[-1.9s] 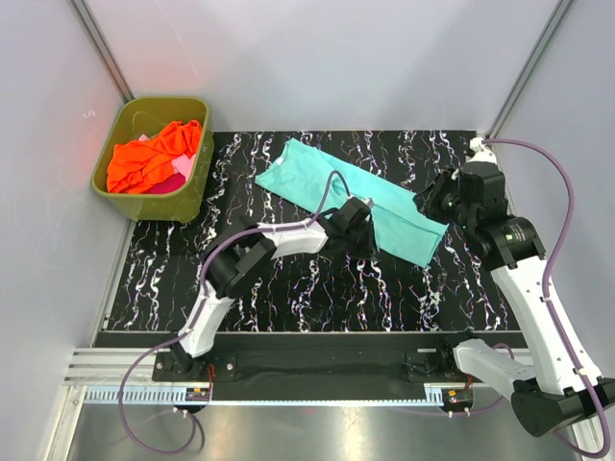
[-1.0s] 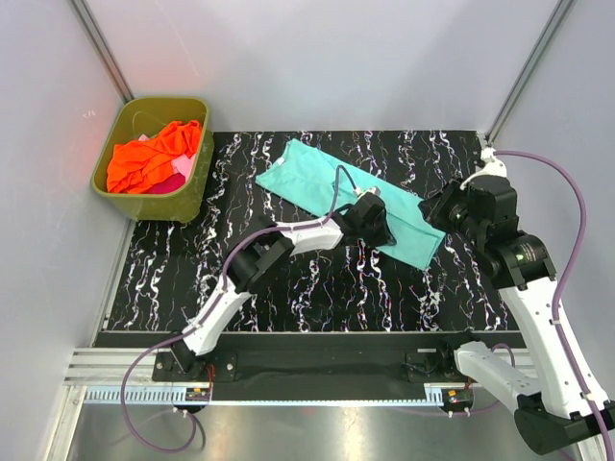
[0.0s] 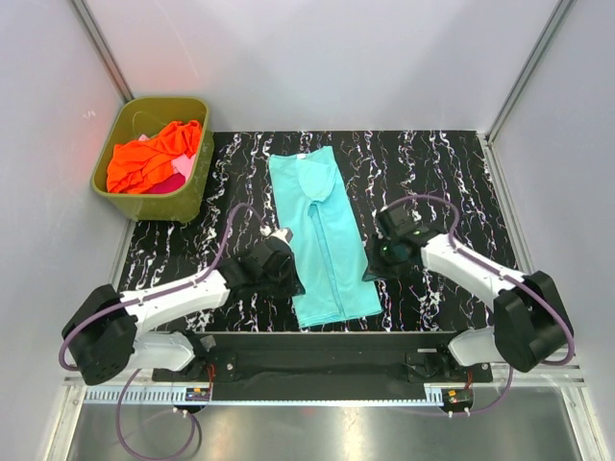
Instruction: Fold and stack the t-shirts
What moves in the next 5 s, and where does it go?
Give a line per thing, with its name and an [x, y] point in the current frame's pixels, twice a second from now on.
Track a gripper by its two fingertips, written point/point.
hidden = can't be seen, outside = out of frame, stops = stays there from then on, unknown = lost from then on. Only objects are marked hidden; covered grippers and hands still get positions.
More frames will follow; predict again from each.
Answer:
robot's left gripper: [304, 290]/[304, 290] [304, 320]/[304, 320] [292, 316]/[293, 316] [285, 312]/[296, 311] [282, 323]/[294, 321] [287, 323]/[295, 322] [279, 323]/[279, 323] [276, 315]/[283, 314] [300, 325]/[303, 325] [297, 308]/[301, 308] [278, 329]/[279, 329]
robot's right gripper: [364, 279]/[364, 279] [364, 298]/[364, 298] [359, 305]/[359, 305] [327, 261]/[332, 262] [319, 282]/[323, 282] [322, 287]/[322, 287] [318, 290]/[322, 290] [327, 294]/[330, 295] [322, 315]/[323, 315] [329, 305]/[329, 305] [353, 323]/[353, 323]

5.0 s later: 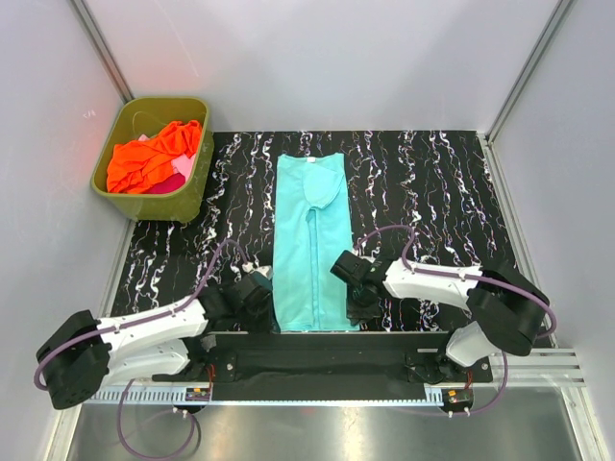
turquoise t-shirt: [313, 245] [313, 245] [313, 245] [313, 245] [313, 245] [314, 229] [314, 210] [312, 196] [313, 185] stops
robot's left gripper: [278, 330]/[279, 329] [277, 320]/[285, 320] [264, 325]/[278, 323] [274, 326]/[277, 325] [277, 325]/[277, 325] [279, 300]/[279, 300] [286, 257]/[286, 257] [281, 220]/[281, 220] [283, 193]/[283, 193] [284, 181]/[284, 181] [284, 176]/[284, 176]
robot's right gripper: [353, 323]/[353, 323] [348, 317]/[353, 318] [357, 321]/[368, 324] [351, 322]/[359, 324] [353, 322]/[353, 322] [347, 294]/[347, 294] [348, 260]/[348, 260] [346, 228]/[346, 228] [347, 203]/[347, 203] [343, 187]/[343, 187] [346, 186]/[346, 186]

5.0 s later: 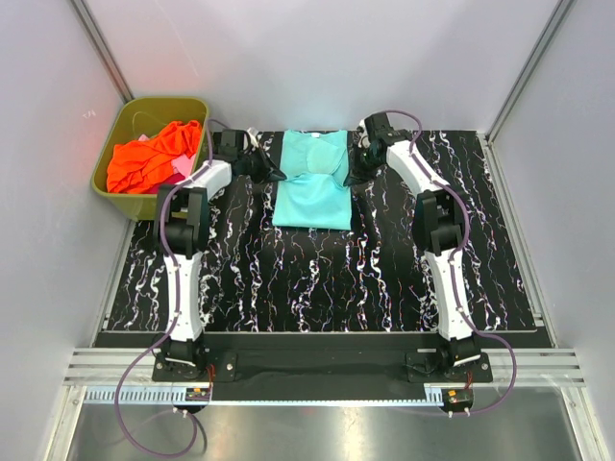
turquoise t-shirt: [313, 181] [313, 181] [313, 181] [313, 181] [315, 189] [321, 220] [319, 229] stops
robot's left gripper: [284, 176]/[284, 176] [278, 179]/[283, 176] [265, 193]/[275, 187] [269, 207]/[278, 203] [279, 217]/[279, 217] [280, 262]/[281, 262] [274, 242]/[280, 240] [285, 232]/[291, 230] [281, 227]/[286, 225] [276, 220]/[282, 218] [275, 253]/[282, 252]
robot's right gripper: [346, 185]/[346, 185] [344, 180]/[349, 182] [353, 200]/[362, 203] [345, 213]/[355, 216] [350, 226]/[350, 226] [359, 273]/[359, 273] [360, 253]/[360, 253] [354, 235]/[354, 235] [359, 233]/[359, 233] [356, 225]/[356, 225] [318, 214]/[318, 214]

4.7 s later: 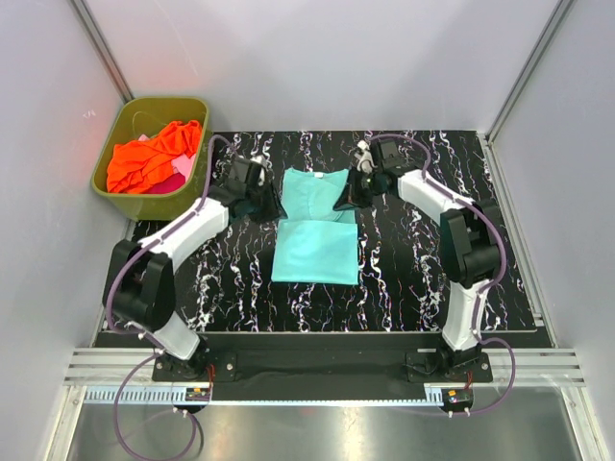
robot's left gripper: [279, 219]/[286, 217] [269, 268]/[276, 266] [265, 262]/[273, 259] [290, 230]/[296, 228] [284, 226]/[291, 224] [266, 229]/[281, 225] [264, 267]/[277, 263] [272, 267]/[275, 266] [275, 268]/[275, 268] [277, 271]/[277, 271] [279, 274]/[279, 274]
robot's right gripper: [334, 209]/[335, 209] [318, 228]/[318, 228] [318, 216]/[321, 218] [329, 224]/[332, 225] [345, 227]/[346, 227] [353, 228]/[363, 233] [355, 274]/[366, 282] [353, 277]/[364, 285] [350, 275]/[360, 284] [355, 279]/[360, 284] [361, 281]/[361, 281]

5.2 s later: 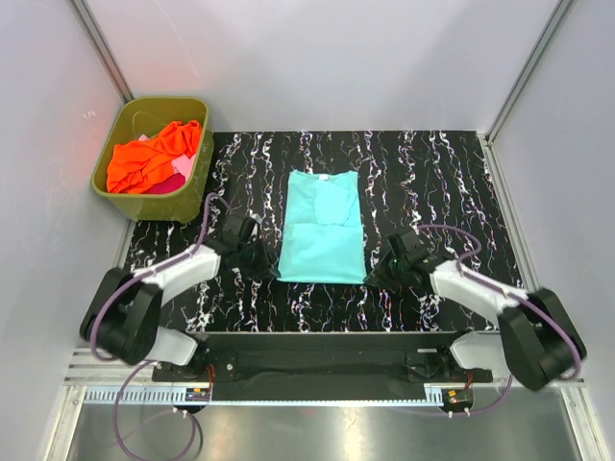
turquoise t-shirt: [323, 229] [326, 237] [326, 243] [325, 239] [324, 226] [320, 209] [314, 199] [312, 198] [313, 199] [312, 211] [313, 220]
robot's left gripper: [279, 274]/[279, 274] [280, 272]/[280, 272] [280, 265]/[280, 265] [278, 221]/[278, 221] [286, 194]/[286, 194] [288, 170]/[288, 170] [274, 171]/[280, 166] [267, 182]/[279, 177] [275, 208]/[280, 206] [279, 222]/[280, 221] [267, 219]/[276, 214]
robot's right gripper: [366, 280]/[366, 280] [377, 277]/[377, 277] [382, 265]/[382, 265] [375, 231]/[375, 231] [374, 205]/[374, 205] [364, 186]/[364, 186] [354, 174]/[364, 179] [348, 195]/[362, 202] [342, 211]/[353, 216] [347, 226]/[348, 226] [345, 228]/[355, 234]

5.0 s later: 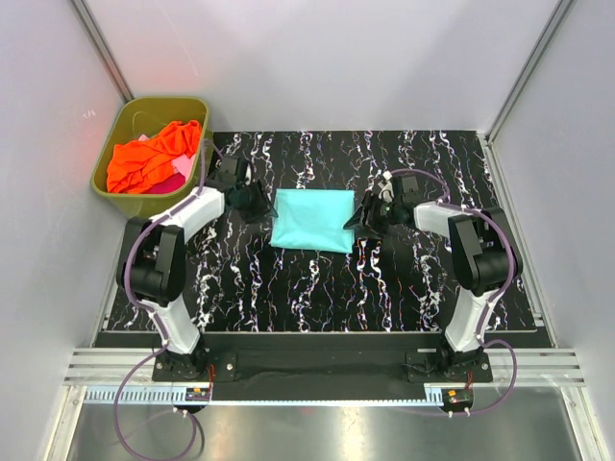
robot's left gripper: [267, 219]/[276, 214] [281, 193]/[290, 190] [282, 198]/[291, 195] [281, 195]/[291, 192] [293, 201]/[293, 200] [284, 230]/[284, 229] [280, 221]/[283, 220] [278, 238]/[280, 238] [276, 235]/[280, 234] [290, 227]/[294, 226] [274, 219]/[284, 216]
robot's right gripper: [345, 228]/[355, 234] [346, 196]/[359, 202] [351, 202]/[355, 203] [348, 196]/[357, 200] [352, 197]/[352, 197] [333, 228]/[333, 228] [326, 219]/[326, 219] [312, 234]/[312, 234] [316, 233]/[316, 233] [321, 241]/[321, 241] [335, 231]/[340, 233]

